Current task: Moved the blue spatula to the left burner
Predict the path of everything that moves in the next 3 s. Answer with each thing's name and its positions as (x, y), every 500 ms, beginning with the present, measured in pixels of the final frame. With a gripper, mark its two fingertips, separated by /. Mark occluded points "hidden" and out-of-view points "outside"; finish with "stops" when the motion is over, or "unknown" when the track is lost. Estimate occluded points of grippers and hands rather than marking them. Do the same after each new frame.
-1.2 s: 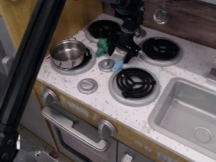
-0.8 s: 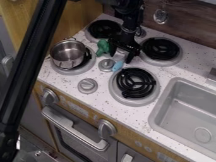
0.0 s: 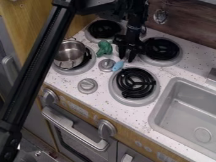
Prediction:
blue-handled fork: (122, 62) (123, 63) (122, 67) (122, 73) (121, 78) (121, 82) (121, 82)
black robot gripper: (121, 59)/(130, 62) (122, 61)/(127, 63) (122, 66)/(126, 68) (121, 72)/(126, 74) (120, 77)/(125, 79) (118, 81)/(124, 83) (118, 78)/(131, 83)

